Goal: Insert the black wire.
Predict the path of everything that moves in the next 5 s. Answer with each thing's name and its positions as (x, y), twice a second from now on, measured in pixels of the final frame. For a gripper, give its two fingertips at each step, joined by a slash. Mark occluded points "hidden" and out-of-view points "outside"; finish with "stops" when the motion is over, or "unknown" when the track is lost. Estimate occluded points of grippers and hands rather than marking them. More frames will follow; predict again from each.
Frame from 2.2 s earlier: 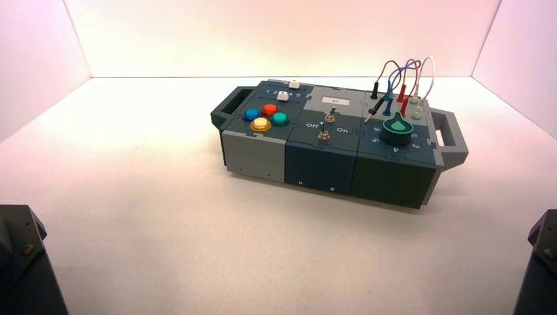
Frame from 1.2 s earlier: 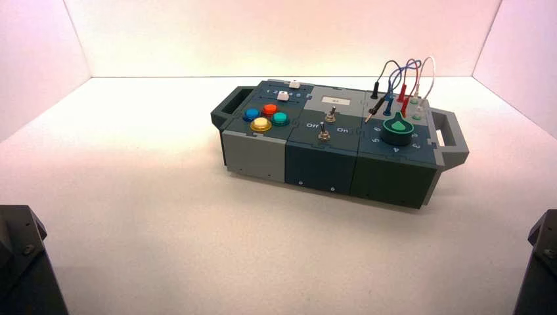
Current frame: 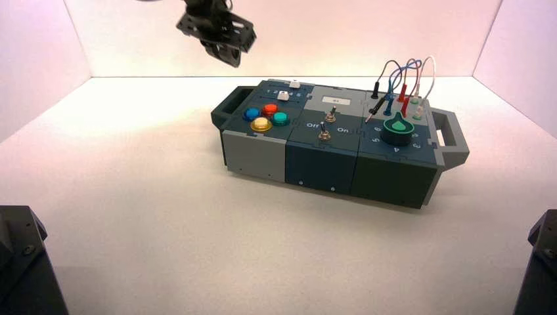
grey and blue control box: (335, 139) (335, 139) (336, 140) (336, 141) (336, 142) (336, 142) (334, 141) (330, 139) (327, 137) (324, 134) (321, 132)
black wire with plugs: (382, 91) (382, 91) (382, 91) (382, 91) (382, 91) (382, 91) (379, 91) (375, 89) (371, 88) (364, 86) (358, 83)
left gripper: (235, 67)/(238, 66) (244, 84)/(247, 84) (245, 89)/(249, 88) (243, 90)/(247, 89) (243, 90)/(246, 90) (242, 90)/(246, 90) (241, 91)/(244, 90) (238, 91)/(242, 90) (236, 91)/(241, 90) (230, 94)/(235, 93) (224, 96)/(229, 96)
right gripper: outside outside outside (493, 21)/(496, 23) (482, 45)/(485, 48) (464, 86)/(467, 88) (448, 105)/(452, 107) (436, 109)/(440, 111) (423, 113)/(427, 115) (413, 108)/(417, 109) (404, 101)/(408, 102)

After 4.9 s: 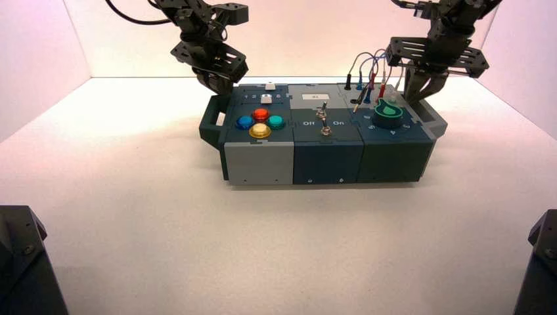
left gripper: (225, 96)/(230, 95) (221, 98)/(226, 98) (220, 100)/(225, 99) (221, 103)/(225, 102) (221, 105)/(226, 104) (222, 102)/(227, 101) (226, 72)/(230, 71) (229, 55)/(233, 55) (232, 52)/(236, 51) (235, 52)/(239, 51) (238, 52)/(241, 52)
right gripper: (406, 103)/(410, 104) (400, 97)/(404, 97) (395, 90)/(399, 91) (392, 88)/(397, 89) (392, 88)/(397, 89) (396, 86)/(400, 87) (392, 75)/(395, 76) (398, 53)/(401, 55) (388, 60)/(391, 63) (373, 67)/(379, 71) (366, 63)/(376, 68)

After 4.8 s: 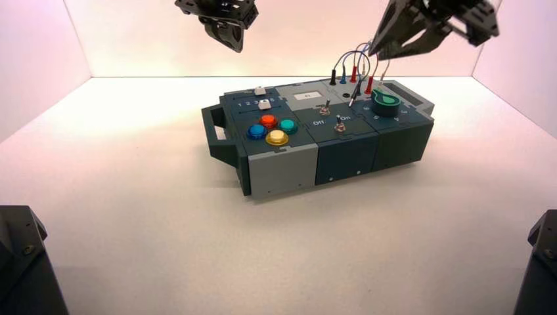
right gripper: (368, 55)/(378, 60) (362, 79)/(372, 84) (358, 85)/(369, 90) (355, 84)/(365, 88) (357, 88)/(367, 92) (360, 82)/(370, 86) (357, 86)/(368, 90) (356, 89)/(366, 93) (354, 92)/(364, 96) stops

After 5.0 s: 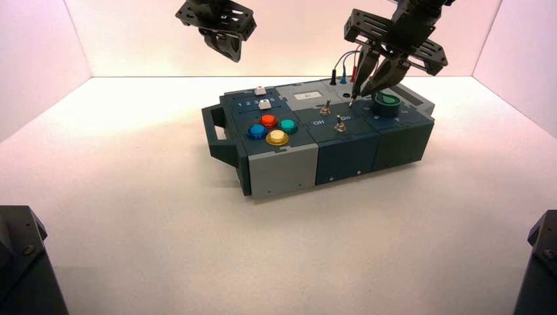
black wire with plugs: (349, 80) (349, 80) (349, 80) (349, 80) (348, 79) (346, 75) (343, 71) (340, 68) stops
right gripper: (352, 94)/(361, 97) (352, 92)/(362, 95) (352, 92)/(362, 94) (351, 94)/(360, 97) (349, 96)/(357, 98) (344, 90)/(351, 92) (339, 85)/(345, 86) (335, 81)/(340, 82) (337, 80)/(342, 81) stops

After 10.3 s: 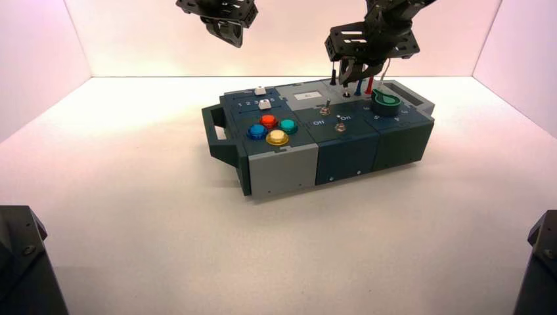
left gripper: (238, 48)/(241, 47) (238, 45)/(242, 45) (238, 43)/(242, 42) (238, 42)/(242, 41) (239, 41)/(242, 40) (239, 40)/(242, 39) (239, 39)/(243, 38) (239, 38)/(243, 37) (239, 38)/(243, 37) (240, 33)/(244, 32) (241, 29)/(245, 28)

